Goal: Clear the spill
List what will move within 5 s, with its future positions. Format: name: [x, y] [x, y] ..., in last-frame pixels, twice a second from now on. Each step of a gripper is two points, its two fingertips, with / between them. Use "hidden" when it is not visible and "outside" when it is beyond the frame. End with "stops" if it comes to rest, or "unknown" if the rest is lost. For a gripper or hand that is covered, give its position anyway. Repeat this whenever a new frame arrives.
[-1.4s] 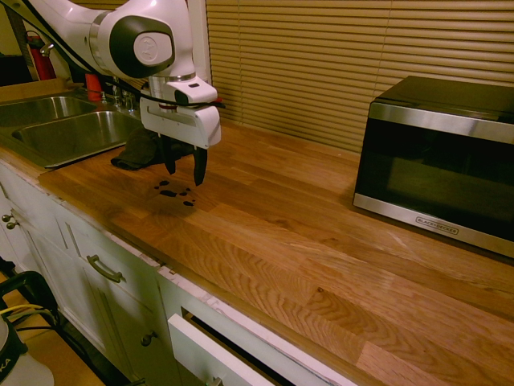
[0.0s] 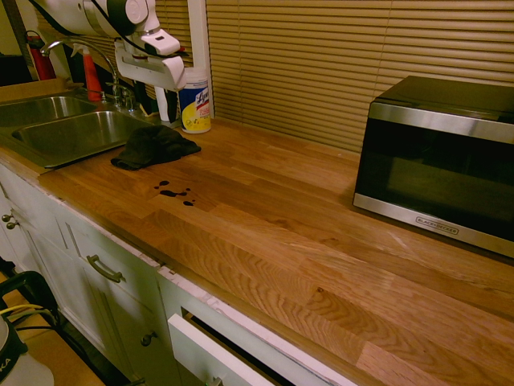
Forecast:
dark cloth: [154, 147] [154, 147] [154, 147] [154, 147] [154, 147] [155, 148] [158, 155] [163, 165] [179, 177] [206, 191] [214, 190]
robot gripper: [148, 113]/[173, 119] [139, 123]/[161, 128] [131, 132]/[150, 137] [135, 135]/[154, 139] [139, 136]/[156, 140] [145, 138]/[155, 140] [152, 143]/[160, 145] [156, 151]/[164, 154] [175, 163]/[183, 166] [202, 175]/[211, 179] [202, 168]/[211, 171]

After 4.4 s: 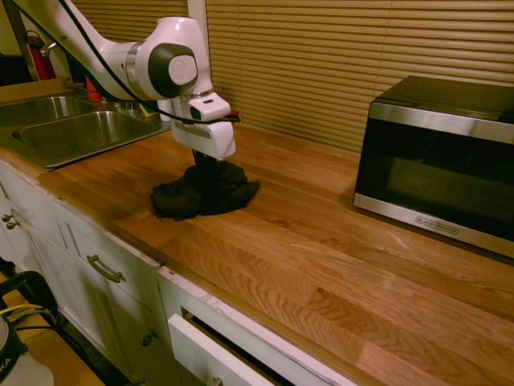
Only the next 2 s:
dark cloth: [205, 191] [213, 190] [179, 168] [156, 154] [151, 144]
robot gripper: [202, 177]/[211, 180] [202, 170]/[211, 173] [166, 144]/[175, 147] [142, 133]/[151, 135] [137, 126]/[147, 128]

